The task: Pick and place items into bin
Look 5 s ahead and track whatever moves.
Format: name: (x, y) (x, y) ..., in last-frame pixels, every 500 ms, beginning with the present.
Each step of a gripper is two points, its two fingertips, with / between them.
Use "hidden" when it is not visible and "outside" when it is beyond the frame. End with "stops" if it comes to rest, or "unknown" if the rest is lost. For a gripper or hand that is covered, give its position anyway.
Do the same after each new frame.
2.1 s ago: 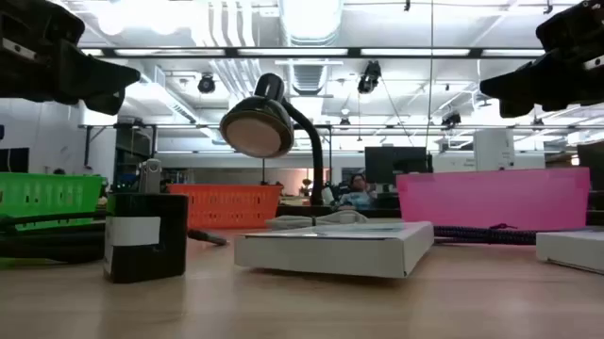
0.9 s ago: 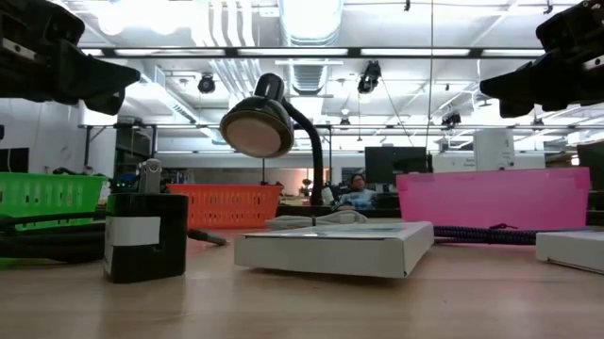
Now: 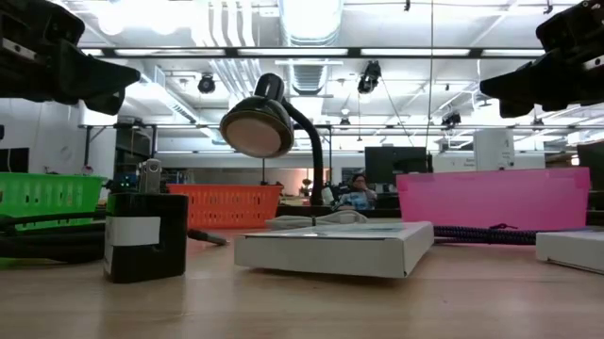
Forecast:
robot's left gripper: (131, 70)/(131, 70) (131, 70)/(131, 70) (131, 70)/(131, 70) (131, 70)/(131, 70) (131, 70)/(131, 70) (131, 70)/(131, 70) (131, 70)/(131, 70) (131, 70)/(131, 70) (131, 70)/(131, 70) (133, 35)/(133, 35) (141, 36)/(140, 36)
robot's right gripper: (479, 88)/(479, 88) (479, 88)/(479, 88) (479, 88)/(479, 88) (479, 88)/(479, 88) (479, 88)/(479, 88) (479, 88)/(479, 88) (479, 88)/(479, 88) (479, 88)/(479, 88) (479, 88)/(479, 88) (481, 34)/(481, 34) (471, 47)/(471, 47)

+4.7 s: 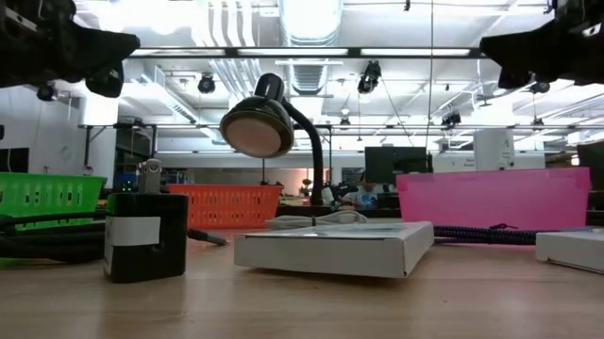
robot's left gripper: (133, 34)/(133, 34) (145, 39)/(141, 37) (147, 16)/(139, 7) (157, 29)/(149, 22) (157, 30)/(150, 24) stops
robot's right gripper: (479, 44)/(479, 44) (468, 50)/(464, 53) (469, 13)/(460, 26) (436, 19)/(429, 28) (402, 62)/(397, 68) (371, 101)/(368, 105) (347, 127)/(343, 131) (341, 184)/(340, 184) (342, 204)/(338, 203) (346, 217)/(341, 215) (347, 233)/(342, 229)

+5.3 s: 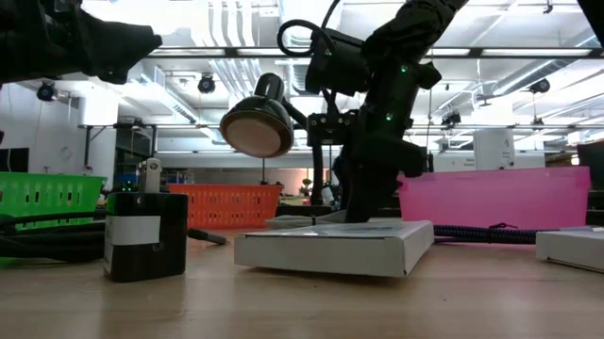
white bundled cable: (318, 221) (319, 220) (317, 218) (306, 203) (317, 197) (337, 178) (370, 157) (408, 149) (446, 150) (469, 156) (469, 169)
robot's right gripper: (347, 232)/(342, 229) (348, 232)/(344, 230) (346, 227)/(345, 226) (335, 210)/(334, 210) (347, 202)/(347, 202) (359, 175)/(359, 175) (396, 162)/(396, 161) (431, 134)/(431, 134) (481, 145)/(481, 144) (497, 164)/(497, 163) (489, 174)/(489, 174)

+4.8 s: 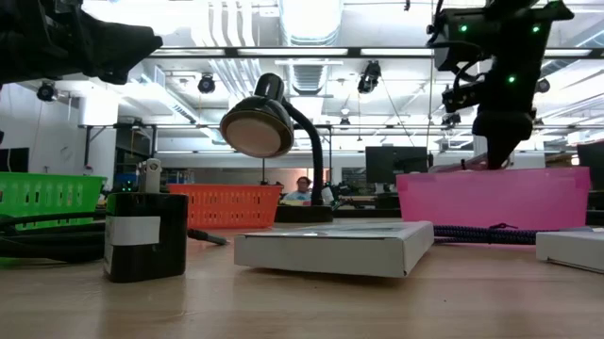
white bundled cable: (470, 165) (468, 175) (465, 189) (464, 203) hidden hidden hidden hidden hidden hidden hidden
robot's right gripper: (492, 169)/(492, 168) (492, 178)/(492, 177) (490, 189)/(491, 188) (490, 198)/(491, 197) (492, 206)/(492, 205) (486, 205)/(488, 204) (481, 203)/(485, 201) (467, 192)/(471, 192) (453, 187)/(456, 188) (424, 139)/(426, 144) (456, 119)/(453, 128)

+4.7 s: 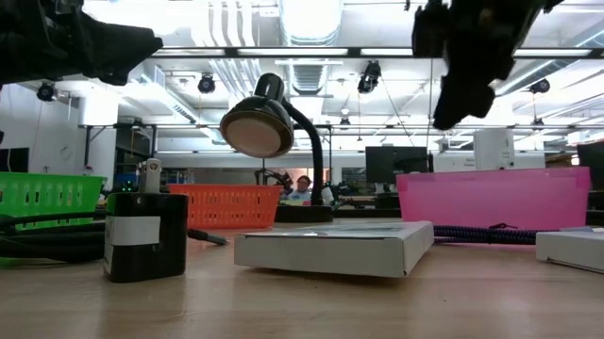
dark braided cable: (502, 235) (502, 235) (502, 235) (502, 235) (502, 235) (503, 235) (505, 235) (515, 235) (507, 212) (490, 166) (476, 115)
robot's right gripper: (438, 122)/(438, 129) (458, 112)/(450, 128) (504, 181)/(497, 182) (508, 203)/(504, 199) (521, 237)/(517, 230) (543, 258)/(536, 248) (544, 256)/(539, 252) (546, 255)/(545, 254) (535, 217)/(533, 217) (501, 163)/(499, 163) (510, 120)/(508, 120)

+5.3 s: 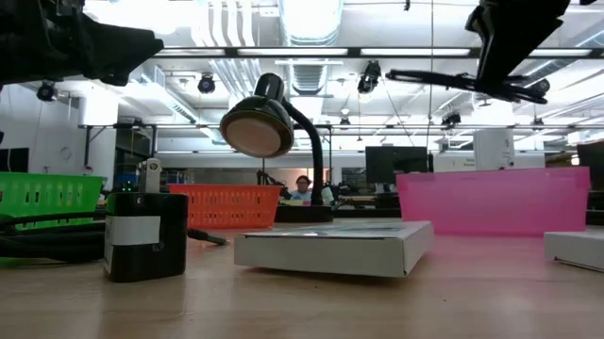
dark braided cable: (468, 85) (488, 124) (477, 146) (473, 173) (474, 202) hidden hidden hidden hidden hidden hidden
robot's right gripper: (481, 94)/(480, 94) (496, 132)/(496, 132) (477, 156)/(478, 156) (482, 173)/(483, 173) (495, 199)/(496, 198) (498, 207)/(500, 206) (495, 207)/(500, 204) (462, 188)/(465, 187) (392, 109)/(393, 110) (379, 24)/(375, 28) (414, 42)/(409, 43)

